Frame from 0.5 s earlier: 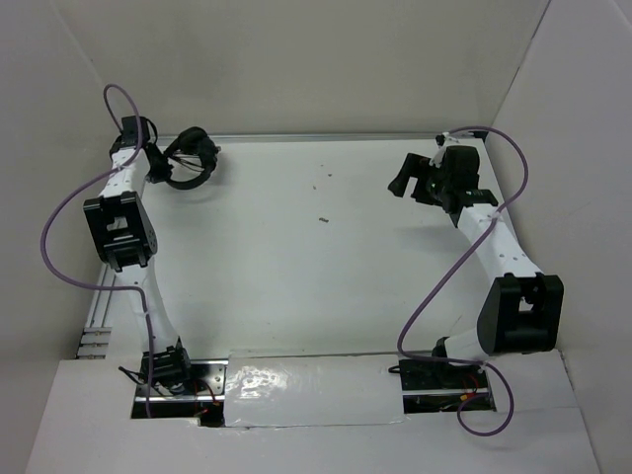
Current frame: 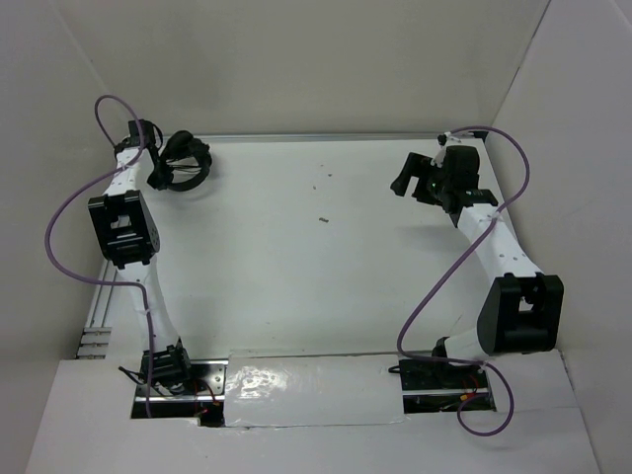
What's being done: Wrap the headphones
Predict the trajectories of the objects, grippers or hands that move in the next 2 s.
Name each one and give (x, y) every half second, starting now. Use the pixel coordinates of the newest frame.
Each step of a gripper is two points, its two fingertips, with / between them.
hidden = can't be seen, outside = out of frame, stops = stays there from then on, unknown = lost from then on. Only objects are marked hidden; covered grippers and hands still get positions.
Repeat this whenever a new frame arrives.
robot's left gripper: (165, 187)/(167, 185) (163, 191)/(168, 185) (172, 203)/(179, 194) (167, 180)/(183, 161) (215, 258)/(241, 245)
robot's right gripper: (392, 186)/(421, 193) (394, 187)/(423, 195) (396, 182)/(426, 189) (398, 186)/(427, 191) (403, 211)/(430, 222)

